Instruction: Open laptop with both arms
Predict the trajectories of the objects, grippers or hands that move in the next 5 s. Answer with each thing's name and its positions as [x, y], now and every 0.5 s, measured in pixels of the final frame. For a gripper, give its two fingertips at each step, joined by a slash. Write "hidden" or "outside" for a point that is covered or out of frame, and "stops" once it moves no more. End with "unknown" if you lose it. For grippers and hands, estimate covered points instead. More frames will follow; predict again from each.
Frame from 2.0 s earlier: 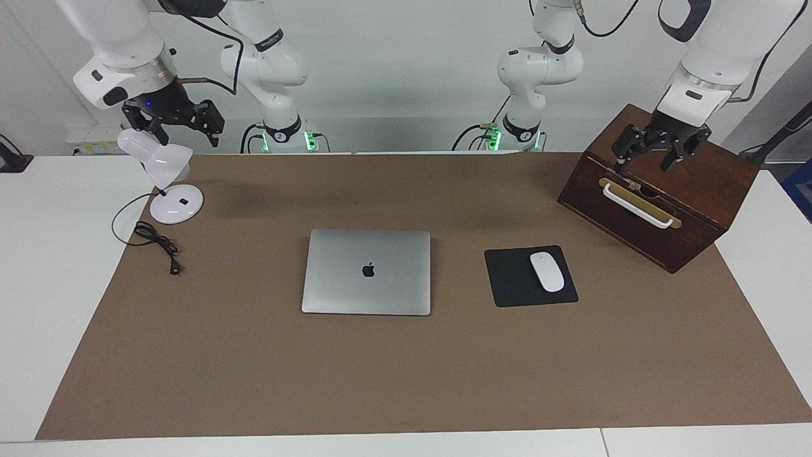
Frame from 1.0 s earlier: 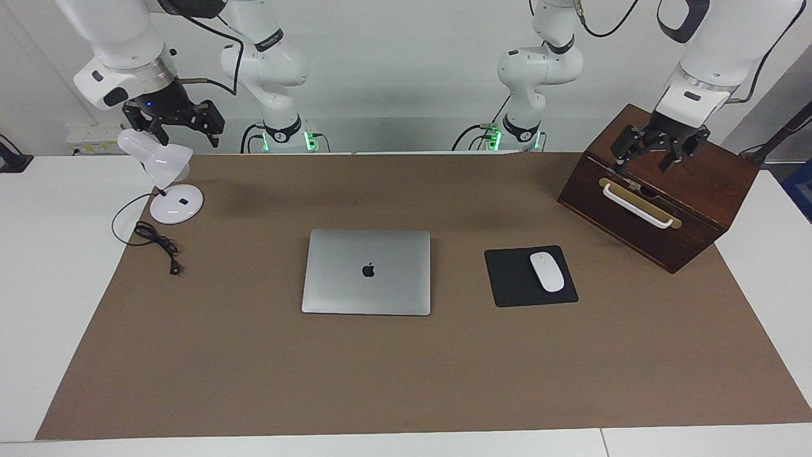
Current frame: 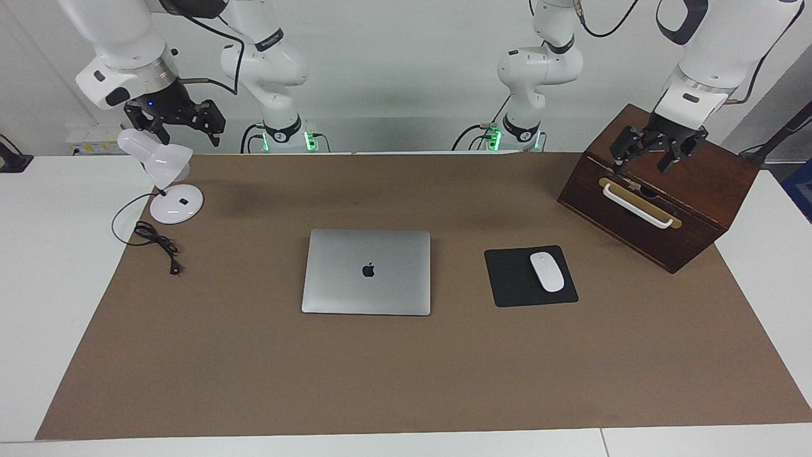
robot's left gripper: [619, 170]/[661, 168] [629, 174]/[645, 173] [644, 175]/[645, 175] [652, 183]/[653, 183] [635, 203]/[635, 203] [593, 210]/[594, 210] [561, 208]/[562, 208] [530, 210]/[530, 210] [491, 216]/[492, 216] [453, 223]/[453, 223] [438, 226]/[439, 226]
robot's right gripper: [169, 141]/[215, 143] [170, 141]/[216, 143] [171, 141]/[217, 142] [172, 141]/[218, 143] [175, 142]/[220, 143] [180, 143]/[224, 144] [218, 176]/[256, 174] [269, 192]/[303, 190] [296, 190]/[322, 192] [329, 189]/[347, 194] [354, 190]/[367, 196]

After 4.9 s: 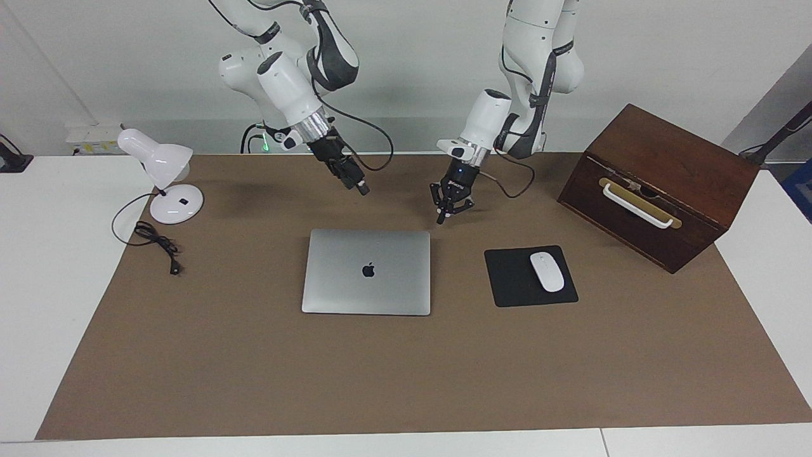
robot's left gripper: [439, 225]/[439, 225] [432, 235]/[432, 235] [428, 244]/[428, 244] [424, 244]/[424, 244] stops
robot's right gripper: [353, 189]/[367, 194] [358, 197]/[372, 204] [356, 202]/[371, 208] [355, 204]/[371, 210] [353, 210]/[370, 216] [350, 215]/[366, 221] [354, 216]/[370, 222] [364, 213]/[378, 219] [373, 208]/[387, 214] stops

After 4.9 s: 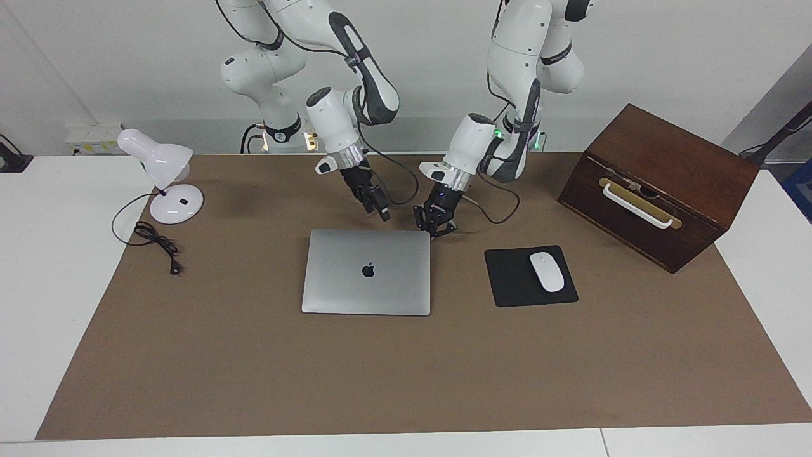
robot's right gripper: [372, 213]/[387, 220] [379, 217]/[394, 223] [380, 226]/[394, 233] [377, 233]/[391, 239] [377, 239]/[390, 245] [382, 248]/[395, 252] [379, 260]/[396, 261] [377, 271]/[394, 273] [375, 289]/[392, 293] [377, 304]/[395, 308] [378, 308]/[396, 312]

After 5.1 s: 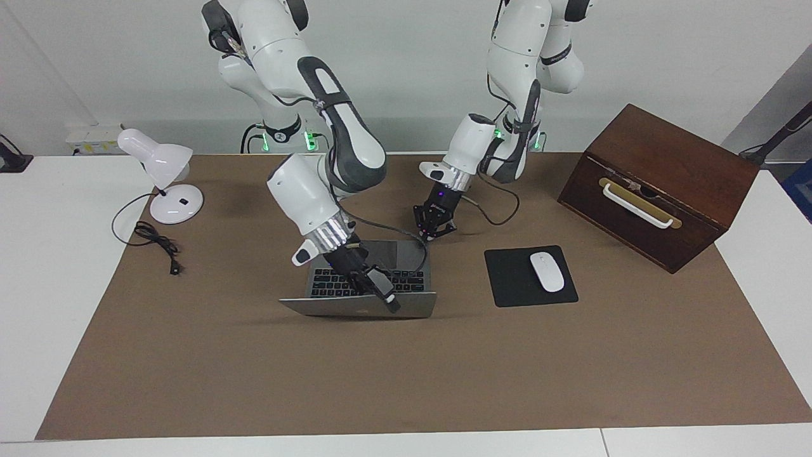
robot's left gripper: [421, 247]/[422, 247] [426, 252]/[426, 252] [436, 259]/[436, 259] [443, 260]/[444, 260] [463, 260]/[463, 260] [509, 263]/[509, 263] [566, 262]/[566, 262] [621, 236]/[621, 236] [638, 206]/[638, 206] [625, 196]/[653, 197] [624, 192]/[668, 192]
robot's right gripper: [378, 308]/[396, 313] [381, 303]/[399, 309] [386, 281]/[400, 287] [373, 234]/[400, 237] [315, 185]/[351, 188] [252, 177]/[294, 176] [179, 165]/[227, 160] [149, 166]/[195, 165] [154, 166]/[199, 167] stops

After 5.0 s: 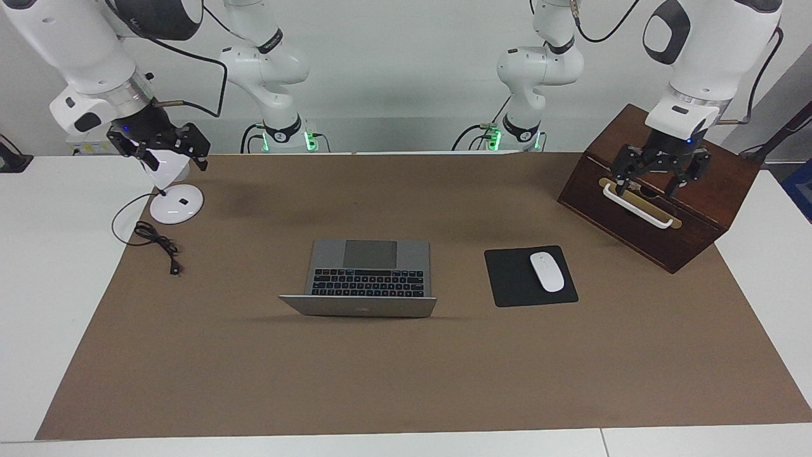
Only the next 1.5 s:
robot's left gripper: [624, 192]/[669, 192] [623, 174]/[663, 170] [612, 168]/[652, 166] [617, 168]/[657, 165]

